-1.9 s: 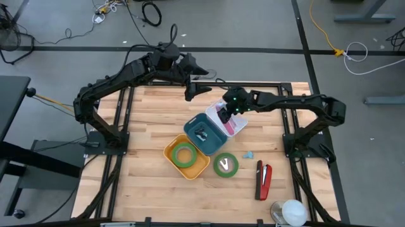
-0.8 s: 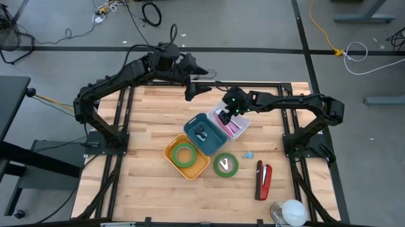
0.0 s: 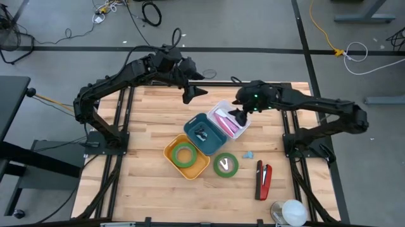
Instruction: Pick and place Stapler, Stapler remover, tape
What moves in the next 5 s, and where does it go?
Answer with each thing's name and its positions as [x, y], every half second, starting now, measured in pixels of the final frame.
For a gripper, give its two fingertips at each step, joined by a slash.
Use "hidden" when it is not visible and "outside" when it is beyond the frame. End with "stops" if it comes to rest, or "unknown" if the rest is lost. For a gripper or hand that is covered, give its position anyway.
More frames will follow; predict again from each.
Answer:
robot's left gripper: [204, 79]/[207, 92] [204, 79]/[207, 92] [203, 85]/[206, 99] stops
robot's right gripper: [229, 113]/[232, 104] [245, 139]/[245, 129] [251, 151]/[251, 140] [250, 160]/[247, 150] [250, 161]/[247, 149] [249, 160]/[247, 149] [248, 160]/[245, 150] [248, 159]/[247, 152] [248, 159]/[246, 152] [248, 159]/[246, 153] [240, 157]/[238, 150]

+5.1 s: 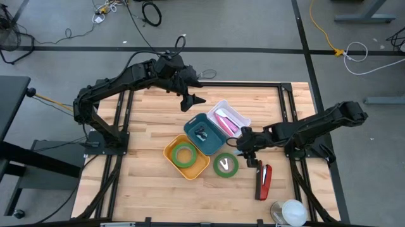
light blue staple remover: [241, 151] [229, 139] [221, 134] [214, 135] [210, 137] [214, 142] stops
robot's right gripper: [238, 155]/[237, 148] [229, 143]/[229, 136] [219, 133]/[220, 126] [209, 135]/[210, 128] [208, 140]/[208, 133] [207, 144]/[208, 135] [213, 144]/[212, 134] [230, 150]/[229, 139] [247, 162]/[243, 152] [262, 170]/[253, 161] [268, 172]/[256, 162]

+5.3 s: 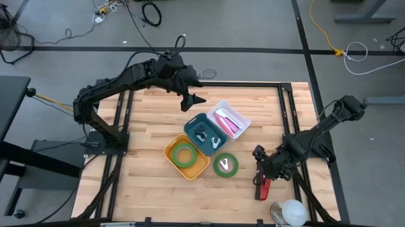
red stapler: [263, 181] [263, 181] [263, 181] [263, 181] [263, 181] [263, 181] [263, 181] [263, 182] [258, 177] [253, 170] [247, 161]
robot's right gripper: [271, 173]/[258, 163] [273, 177]/[258, 167] [273, 177]/[258, 169] [272, 179]/[256, 172] [272, 177]/[257, 172] [271, 179]/[256, 173] [267, 178]/[257, 174] [267, 178]/[257, 174] [263, 175]/[254, 170] [259, 169]/[252, 162] [253, 160]/[247, 153]

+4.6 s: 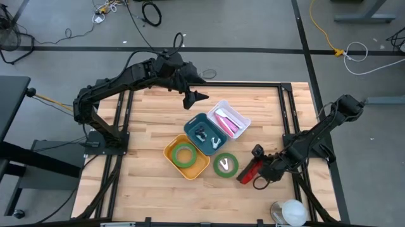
red stapler: [252, 169] [246, 159] [237, 146] [232, 124] [232, 110] [230, 116] [228, 121] stops
robot's left gripper: [205, 83]/[208, 97] [205, 83]/[208, 97] [206, 85]/[209, 99] [206, 85]/[209, 99] [206, 85]/[209, 99] [206, 84]/[209, 98] [206, 84]/[209, 98] [206, 84]/[209, 98] [206, 84]/[209, 98] [206, 84]/[209, 98] [203, 94]/[205, 109]
robot's right gripper: [259, 168]/[252, 161] [251, 159]/[246, 151] [242, 146]/[239, 137] [234, 129]/[236, 119] [231, 118]/[235, 109] [231, 124]/[235, 116] [230, 129]/[235, 121] [230, 131]/[235, 121] [229, 130]/[234, 119] [229, 139]/[228, 125] [232, 147]/[227, 133]

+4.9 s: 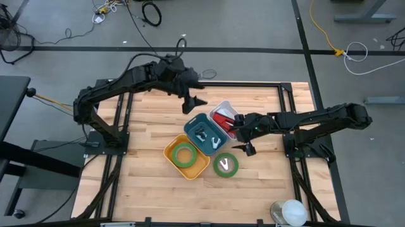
robot's left gripper: [205, 89]/[207, 104] [194, 100]/[194, 111] [186, 109]/[185, 115] [176, 110]/[176, 115] stops
robot's right gripper: [232, 147]/[227, 133] [234, 148]/[229, 134] [239, 156]/[232, 143] [246, 168]/[235, 159] [246, 170]/[234, 161] [239, 173]/[227, 164] [240, 174]/[228, 166] [240, 173]/[230, 167] [238, 171]/[231, 167] stops

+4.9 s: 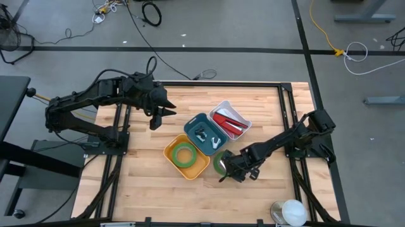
green tape roll: [225, 163] [226, 159] [222, 152] [208, 142] [193, 142] [186, 151] [185, 154] stops
robot's right gripper: [236, 170]/[232, 168] [238, 171]/[234, 169] [233, 161]/[230, 158] [216, 149]/[214, 146] [195, 152]/[193, 149] [193, 163]/[191, 160] [194, 166]/[191, 163] [194, 167]/[188, 161] stops

